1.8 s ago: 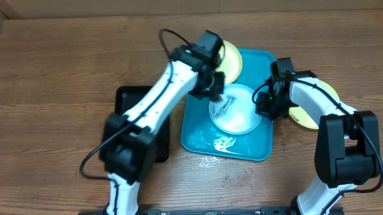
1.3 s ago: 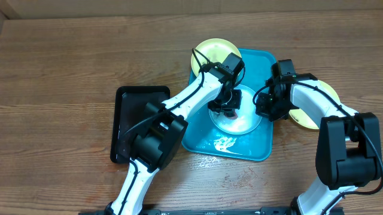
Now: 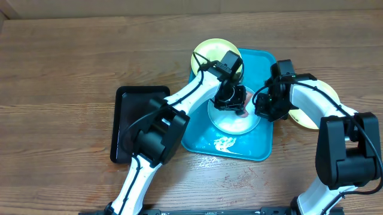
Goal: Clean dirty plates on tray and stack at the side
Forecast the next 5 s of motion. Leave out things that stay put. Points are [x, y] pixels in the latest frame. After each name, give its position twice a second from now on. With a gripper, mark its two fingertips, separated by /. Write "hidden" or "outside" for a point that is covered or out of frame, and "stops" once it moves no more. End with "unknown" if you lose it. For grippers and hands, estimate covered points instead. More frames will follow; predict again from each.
green and pink sponge: [244, 106] [226, 108] [213, 108] [218, 103] [218, 106] [217, 107] [219, 110] [228, 112] [238, 114] [244, 117] [225, 115]
robot's left gripper: [240, 108]/[240, 108] [220, 102]/[220, 102] [208, 108]/[208, 108] [213, 106]/[217, 106] [213, 95]/[222, 96] [220, 99]/[220, 99] [209, 101]/[220, 102] [218, 104]/[218, 104] [235, 96]/[235, 96] [251, 115]/[251, 115] [227, 116]/[227, 116]

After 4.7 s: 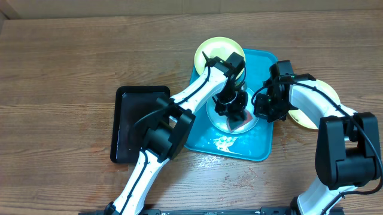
light blue plate: [233, 108] [232, 108] [232, 107] [235, 108] [235, 109] [232, 108] [232, 108] [232, 108] [236, 115] [203, 110] [170, 106]
green and pink sponge: [239, 121] [215, 112] [217, 99] [242, 112] [233, 122] [212, 109] [169, 93] [145, 112] [150, 118] hidden hidden
robot's left gripper: [241, 120]/[241, 120] [215, 103]/[215, 103] [226, 92]/[226, 92] [252, 110]/[252, 110] [235, 123]/[235, 123] [206, 101]/[206, 101] [169, 80]/[169, 80] [144, 104]/[145, 103] [129, 102]/[149, 94] [72, 96]/[103, 73] [63, 112]/[96, 88]
robot's right gripper: [259, 117]/[259, 117] [258, 117]/[259, 117] [258, 116]/[258, 116] [260, 117]/[260, 117] [260, 117]/[260, 117] [258, 117]/[258, 118] [258, 117]/[258, 118] [258, 118]/[258, 118] [262, 123]/[262, 123] [228, 80]/[228, 80] [189, 84]/[189, 84]

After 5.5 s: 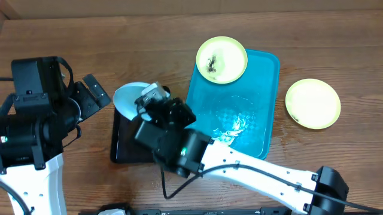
light blue plate: [136, 102] [139, 101] [141, 101] [142, 103] [141, 107] [141, 107] [142, 105] [142, 100] [172, 77] [286, 68] [316, 104]
robot's left gripper: [66, 114]/[99, 91] [67, 120]/[101, 98] [52, 148]/[93, 127] stops
robot's right gripper: [174, 98]/[174, 98] [173, 101]/[173, 101] [176, 99]/[176, 99] [173, 103]/[173, 103] [171, 105]/[171, 105] [171, 105]/[171, 105] [172, 105]/[172, 105] [174, 96]/[174, 96] [197, 82]/[197, 82] [326, 78]/[326, 78] [333, 124]/[334, 125]

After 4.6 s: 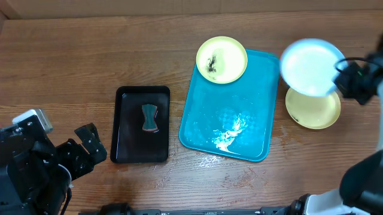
light blue plate: [313, 67] [315, 103] stops
yellow plate: [222, 60] [222, 60] [222, 60] [222, 60] [223, 62] [235, 63] [233, 90] [231, 112] stops
robot's left gripper: [53, 148]/[93, 127] [53, 148]/[93, 127] [53, 148]/[93, 127] [53, 148]/[93, 127] [53, 148]/[93, 127] [53, 148]/[93, 127] [53, 148]/[93, 127] [53, 148]/[93, 127] [58, 138]/[94, 115] [106, 135]/[131, 119] [138, 126]/[153, 122]
robot's right gripper: [339, 90]/[339, 90] [331, 121]/[334, 125] [297, 66]/[309, 72] [243, 50]/[260, 49] [246, 68]/[247, 68] [266, 62]/[266, 62] [261, 106]/[261, 106] [256, 111]/[265, 115] [259, 93]/[272, 96] stops

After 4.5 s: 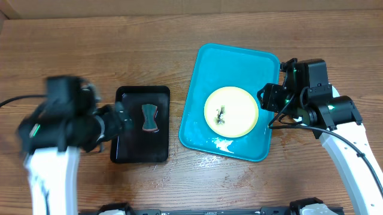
green and pink sponge: [150, 118] [149, 122] [148, 125] [148, 125] [145, 120] [145, 124] [144, 127] [175, 117] [207, 107] [213, 107] [210, 111]
robot's left gripper: [106, 135]/[131, 119] [138, 126]/[153, 122] [143, 129]/[149, 127] [143, 126]/[149, 124] [143, 117]/[144, 117] [145, 130]/[145, 130] [142, 123]/[142, 123] [156, 80]/[156, 80] [206, 87]/[206, 87] [219, 111]/[219, 111] [201, 109]/[201, 109]
robot's right gripper: [258, 95]/[271, 98] [258, 95]/[271, 98] [258, 96]/[271, 99] [258, 96]/[271, 99] [258, 97]/[271, 100] [264, 96]/[278, 100] [259, 101]/[274, 105] [250, 109]/[264, 112] [252, 114]/[252, 114] [251, 114]/[251, 114] [249, 114]/[249, 114]

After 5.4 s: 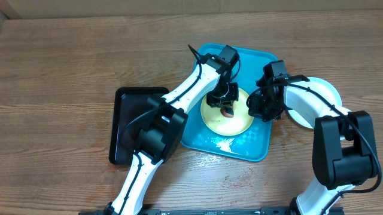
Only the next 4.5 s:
green and pink sponge: [228, 109] [236, 122] [216, 115] [206, 110] [209, 109] [207, 111] [213, 114] [225, 117] [211, 113] [206, 107]
robot's left gripper: [231, 108]/[231, 108] [235, 126]/[235, 126] [205, 122]/[205, 122] [205, 106]/[205, 106] [212, 106]/[212, 106] [211, 107]/[211, 107] [197, 108]/[197, 108] [228, 112]/[228, 112] [204, 122]/[205, 122] [207, 104]/[207, 104]

